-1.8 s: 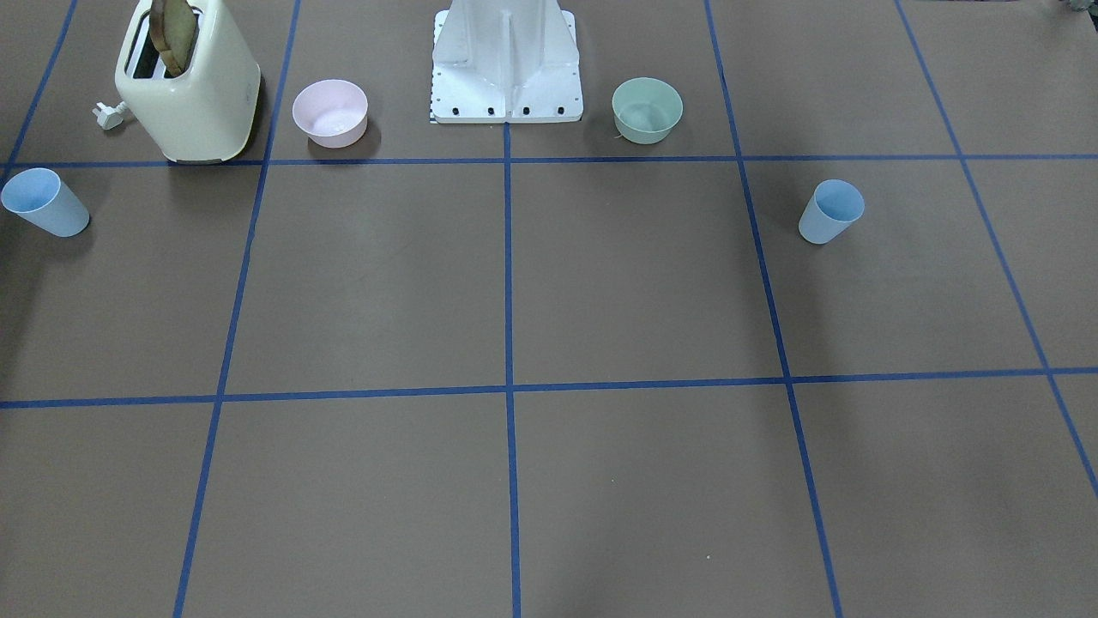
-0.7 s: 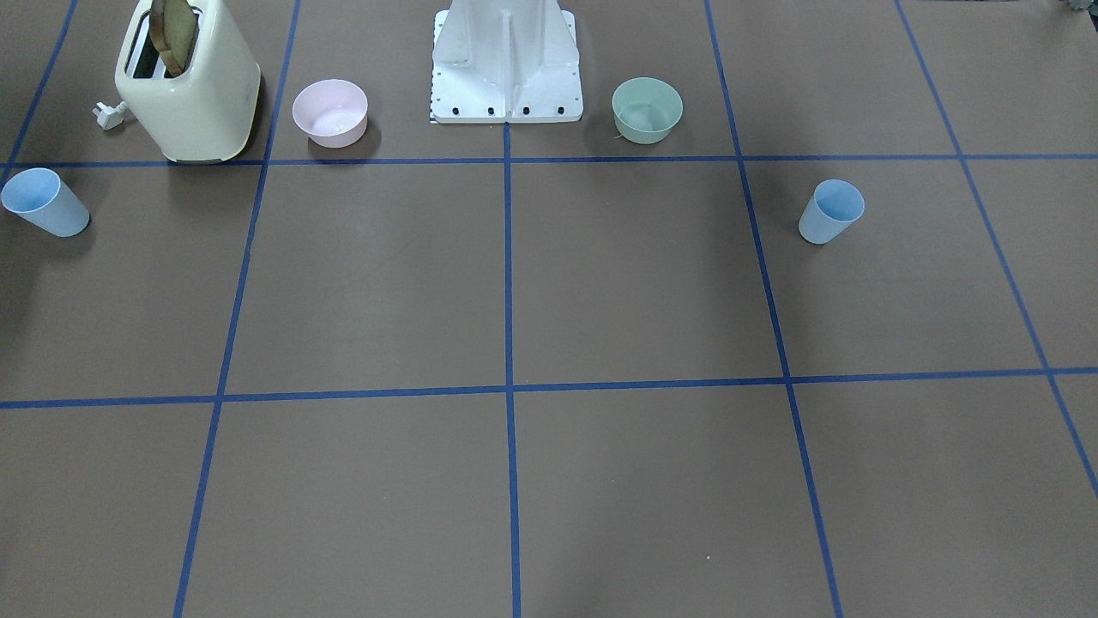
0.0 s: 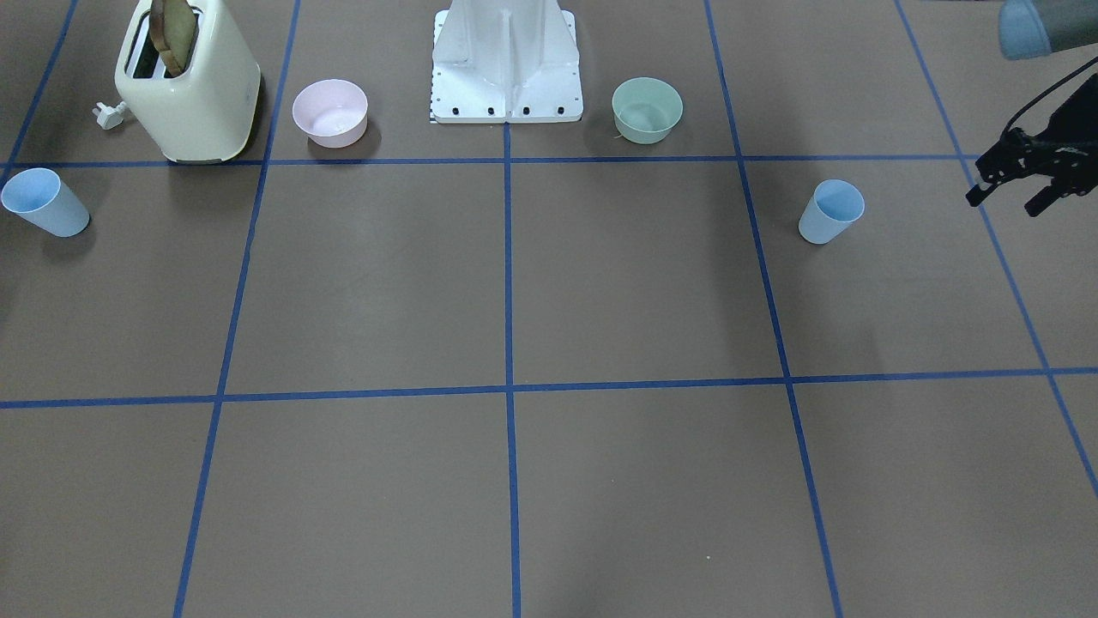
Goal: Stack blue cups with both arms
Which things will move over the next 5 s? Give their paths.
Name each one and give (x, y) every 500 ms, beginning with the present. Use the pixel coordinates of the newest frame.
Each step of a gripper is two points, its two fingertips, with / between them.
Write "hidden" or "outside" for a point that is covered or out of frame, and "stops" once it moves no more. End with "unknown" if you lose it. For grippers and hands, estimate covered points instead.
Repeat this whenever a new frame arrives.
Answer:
light blue cup: (830, 211) (830, 211) (830, 211) (830, 211) (830, 211) (829, 211) (791, 212) (754, 213) (690, 202) (622, 190) (594, 186)
robot's left gripper: (1020, 215)/(964, 205) (937, 217)/(883, 207) (906, 217)/(852, 207) (890, 216)/(838, 205) (885, 216)/(837, 206) (870, 220)/(843, 215) (847, 219)/(846, 219) (787, 219)/(786, 219) (681, 203)/(680, 202) (624, 189)/(622, 189) (617, 190)/(615, 190)
robot's right gripper: outside outside (3, 176)/outside (6, 178)/outside (6, 178)/outside (7, 178)/outside (7, 177)/outside (12, 182)/outside (32, 190)/outside (53, 198)/outside (68, 191)/(14, 204)

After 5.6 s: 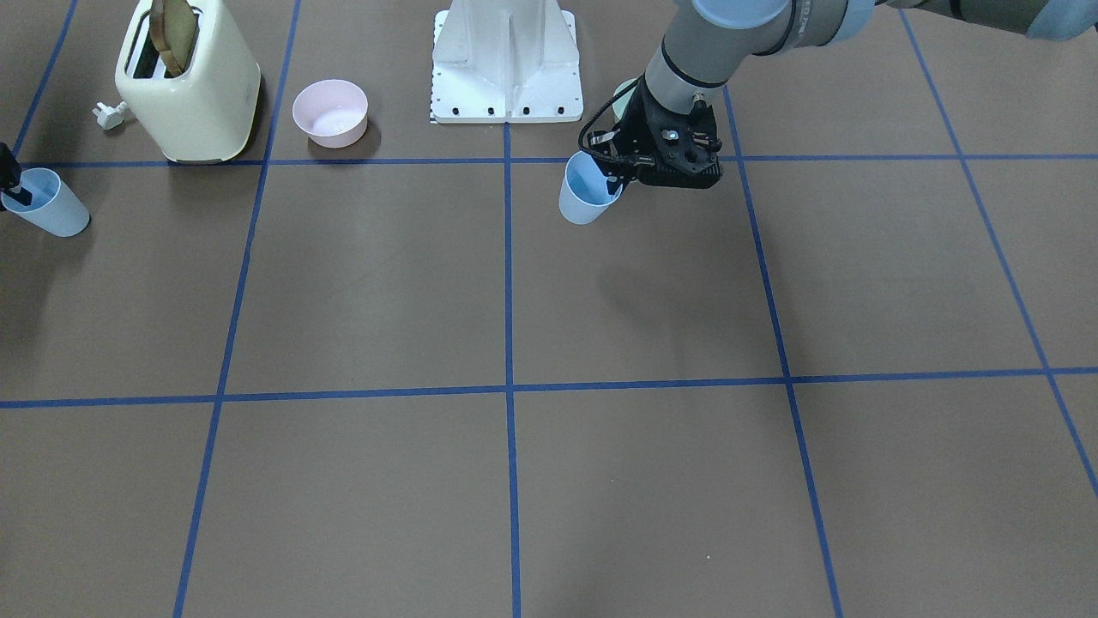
light blue cup: (588, 187) (576, 193) (540, 212) (525, 226) (518, 239) (511, 251) stops
light blue cup: (46, 203) (56, 206) (43, 237) (37, 258) (39, 273) (41, 287) (40, 287) (40, 288) (96, 281) (194, 267) (292, 252)
robot's left gripper: (616, 191)/(614, 191) (605, 196)/(603, 196) (569, 211)/(567, 211) (547, 238)/(545, 238) (541, 246)/(539, 246) (540, 250)/(538, 249) (538, 248)/(536, 248) (544, 251)/(519, 249) (559, 236)/(501, 228) (643, 242)/(581, 228) (850, 270)/(786, 248)
robot's right gripper: (66, 196)/(41, 202) (60, 205)/(59, 205) (47, 230)/(46, 231) (28, 271)/(26, 272) (26, 284)/(24, 284) (23, 284)/(21, 284) (21, 283)/(19, 284) (21, 283)/(19, 284) (23, 286)/(21, 286) (106, 278)/(104, 278) (264, 252)/(262, 252)

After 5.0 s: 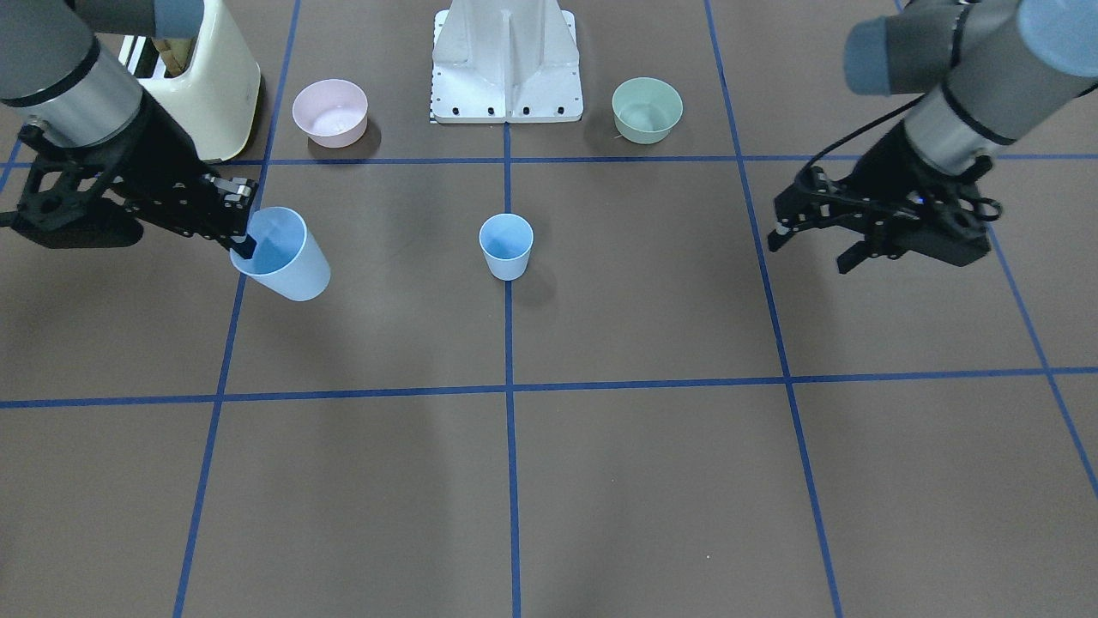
light blue cup: (283, 254) (381, 226) (426, 222) (464, 220) (503, 218) (507, 218) (506, 218) (507, 217) (508, 216) (509, 218) (507, 237)
robot's left gripper: (829, 267)/(765, 246) (1021, 294)/(952, 269) (1087, 295)/(1018, 272) stops
robot's right gripper: (253, 255)/(251, 255) (369, 224)/(367, 224) (461, 208)/(459, 207) (495, 210)/(493, 209) (493, 216)/(491, 216) (488, 219)/(486, 219) (489, 217)/(487, 217) (497, 211)/(495, 211) (497, 211)/(495, 211) (507, 207)/(489, 206) (503, 215)/(434, 213)

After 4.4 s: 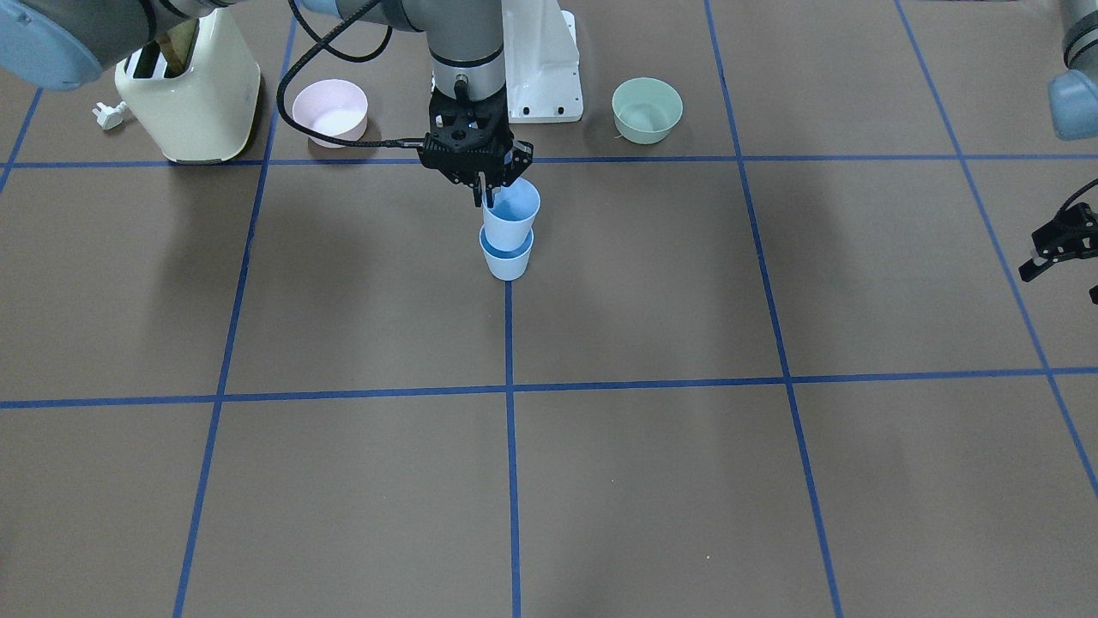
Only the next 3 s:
light blue cup: (510, 215) (507, 233) stops
robot's left gripper: (1092, 299)/(1026, 277) (1092, 298)/(1026, 277) (1092, 295)/(1027, 271) outside/(1058, 264) outside/(1076, 258) outside/(1084, 261) outside/(1088, 260)
robot's right gripper: (503, 209)/(492, 208) (516, 207)/(452, 205) (367, 270)/(285, 271) (115, 320)/(23, 330) outside outside outside

